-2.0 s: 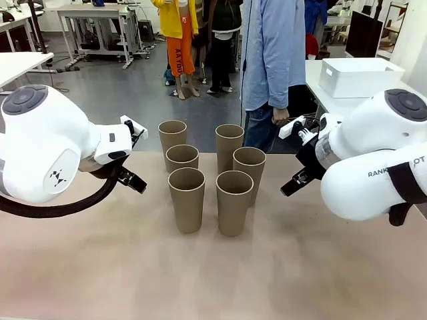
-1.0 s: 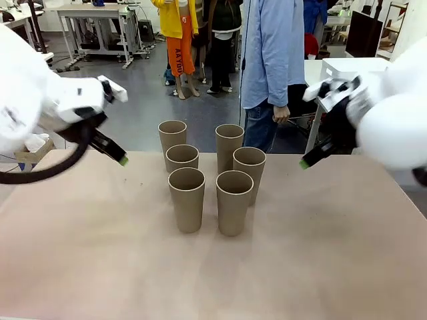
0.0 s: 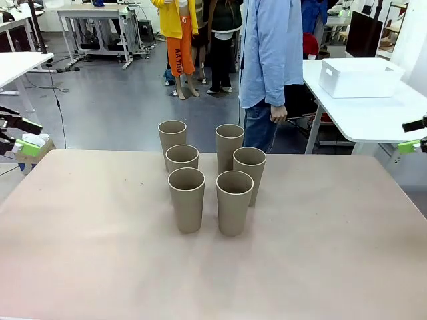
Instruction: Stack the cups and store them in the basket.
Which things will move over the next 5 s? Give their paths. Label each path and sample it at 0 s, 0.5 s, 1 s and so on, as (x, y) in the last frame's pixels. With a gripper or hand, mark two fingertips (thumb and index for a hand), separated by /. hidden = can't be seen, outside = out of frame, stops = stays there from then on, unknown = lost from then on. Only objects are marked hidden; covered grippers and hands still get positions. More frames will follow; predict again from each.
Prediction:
hand on the left: (286, 117)/(282, 122) (287, 118)/(282, 122) (282, 118)/(277, 122) (266, 119)/(261, 123) (239, 122)/(234, 126) (199, 141)/(194, 143) (174, 139)/(169, 142) (172, 141)/(167, 145) (171, 145)/(165, 149) (173, 143)/(167, 147) (175, 140)/(170, 144)
hand on the right: outside outside outside outside (278, 109)/(282, 113) (266, 128)/(270, 132) (260, 137)/(265, 141) (253, 143)/(258, 146) (258, 143)/(262, 146) stops
robot's left gripper: (38, 152)/(42, 131) (34, 151)/(40, 128) (31, 152)/(37, 129) (33, 151)/(38, 128) (32, 150)/(38, 128) (32, 150)/(37, 128) (32, 151)/(38, 128) (32, 151)/(38, 128) (32, 151)/(38, 128) (32, 151)/(38, 128) (48, 147)/(56, 127)
robot's right gripper: (402, 130)/(397, 148) (403, 135)/(403, 154) (404, 136)/(403, 154) (405, 136)/(403, 155) (405, 137)/(404, 155) (405, 138)/(404, 157) (405, 137)/(404, 156) (406, 138)/(404, 156) (405, 138)/(404, 156) (405, 138)/(404, 156) (378, 131)/(377, 147)

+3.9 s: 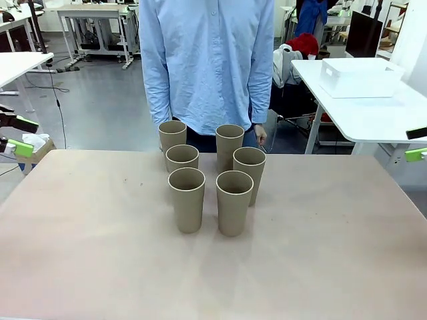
hand on the left: (170, 146)/(165, 150) (172, 143)/(167, 147) (174, 140)/(169, 144) (176, 137)/(171, 141) (178, 138)/(173, 141) (180, 138)/(175, 141) (181, 138)/(176, 142) stops
robot's left gripper: (32, 151)/(38, 128) (32, 151)/(38, 128) (38, 150)/(45, 129) (89, 138)/(97, 123) (127, 152)/(134, 136) (127, 148)/(134, 133) (139, 148)/(145, 134) (148, 154)/(154, 141) (155, 156)/(161, 143) (163, 156)/(167, 143) (167, 154)/(171, 140)
robot's right gripper: (405, 138)/(404, 156) (405, 138)/(404, 156) (394, 135)/(393, 152) (320, 137)/(323, 153) (298, 154)/(299, 168) (299, 154)/(299, 168) (273, 166)/(275, 179) (261, 169)/(262, 185) (256, 171)/(258, 186) (255, 171)/(257, 187) (252, 171)/(255, 187)

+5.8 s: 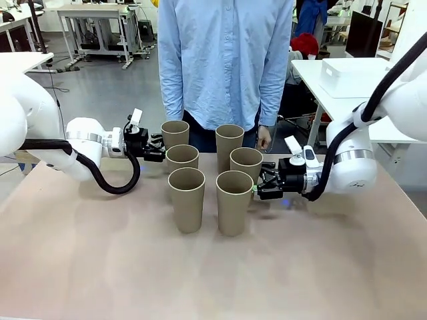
tall beige cup: (176, 146) (177, 146) (177, 145) (175, 145) (172, 143) (161, 121) (137, 117) (111, 133) (76, 150) (57, 150) (63, 149)
tall beige cup: (245, 177) (245, 176) (244, 176) (246, 175) (248, 173) (263, 146) (297, 129) (338, 128) (358, 139) (350, 153) (342, 156)
robot's left gripper: (179, 155)/(181, 142) (182, 155)/(184, 141) (185, 153)/(187, 141) (185, 151)/(186, 142) (182, 152)/(183, 140) (165, 130)/(169, 118) (158, 87)/(164, 73) (122, 136)/(134, 119) (77, 169)/(92, 144) (64, 167)/(81, 140) (72, 166)/(89, 141)
robot's right gripper: (239, 173)/(241, 189) (234, 176)/(236, 190) (234, 175)/(235, 188) (233, 176)/(234, 185) (235, 175)/(236, 187) (251, 147)/(253, 160) (272, 106)/(272, 121) (314, 126)/(318, 142) (342, 138)/(350, 153) (326, 153)/(334, 170) (323, 155)/(329, 172)

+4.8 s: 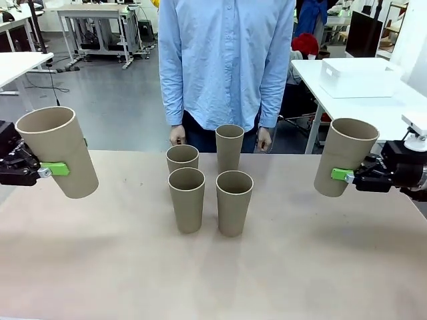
tall beige cup: (59, 151) (69, 147) (75, 146) stops
tall beige cup: (183, 173) (183, 173) (183, 173) (183, 173) (182, 161) (179, 130) (94, 53) (60, 77) (62, 112) (63, 118) (63, 118)
tall beige cup: (229, 150) (229, 150) (229, 150) (229, 150) (238, 138) (259, 109) (338, 67) (353, 111) (348, 135) stops
tall beige cup: (187, 199) (187, 199) (187, 199) (187, 199) (187, 199) (187, 199) (187, 199) (187, 199) (187, 199) (187, 199) (186, 173)
tall beige cup: (234, 203) (234, 203) (234, 203) (234, 203) (234, 203) (234, 203) (234, 203) (234, 203) (234, 203) (234, 203) (240, 176)
hand on the left: (183, 143)/(176, 145) (183, 143)/(176, 145) (184, 143)/(176, 145) (182, 139)/(174, 141) (181, 119)/(169, 124) (188, 107)/(167, 111) (123, 40)/(89, 28) (91, 61)/(27, 45) (89, 89)/(15, 89) (178, 132)/(148, 137) (201, 131)/(179, 138)
hand on the right: (259, 149)/(264, 151) (259, 150)/(264, 152) (259, 150)/(264, 152) (255, 143)/(260, 146) (250, 109)/(257, 116) (264, 79)/(278, 88) (320, 45)/(366, 43) (331, 89)/(388, 95) (324, 110)/(382, 122) (245, 129)/(261, 142) (232, 125)/(237, 141)
robot's left gripper: (68, 168)/(86, 142) (81, 159)/(95, 137) (85, 159)/(98, 137) stops

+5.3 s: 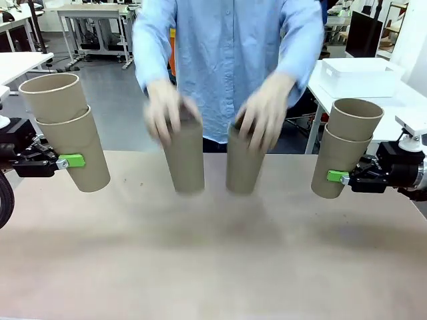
tall beige cup: (184, 153) (64, 8) (40, 41) (46, 80) (50, 90) stops
tall beige cup: (246, 156) (371, 28) (376, 65) (379, 65) (366, 91) (356, 117) stops
hand on the left: (202, 123)/(177, 131) outside outside (71, 56)/(2, 46) (76, 56)/(3, 54) (77, 45)/(3, 48) outside (176, 118)/(170, 124) (184, 141)/(178, 143) (181, 143)/(175, 146) (176, 147)/(169, 150)
hand on the right: (236, 120)/(242, 137) outside (354, 35)/(405, 18) (357, 36)/(407, 19) (340, 61)/(389, 56) (326, 85)/(376, 93) outside (283, 126)/(286, 133) (265, 141)/(270, 145) (259, 142)/(263, 146) (261, 140)/(264, 144)

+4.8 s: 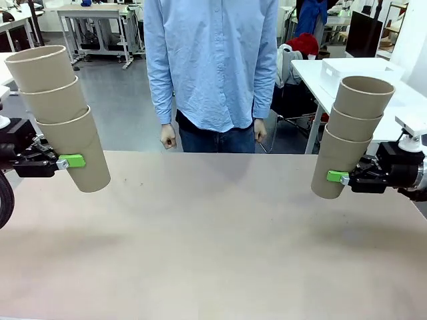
white plastic basket: (360, 77) (360, 77) (360, 77) (360, 77) (360, 77) (360, 77) (360, 77) (360, 77) (358, 76) (347, 71) (336, 63)
hand on the left: (175, 145)/(168, 147) (178, 150)/(170, 153) (179, 149)/(173, 151) (180, 146)/(174, 149) (203, 149)/(197, 152) (240, 142)/(234, 146) (272, 123)/(267, 127) (289, 123)/(283, 127) (286, 125)/(281, 129) (322, 108)/(317, 115) (356, 61)/(357, 73)
hand on the right: (256, 139)/(260, 143) (267, 141)/(270, 145) (263, 139)/(266, 143) (260, 139)/(264, 142) (259, 123)/(262, 127) outside outside outside (332, 58)/(328, 68) (322, 51)/(319, 48) (316, 41)/(311, 43)

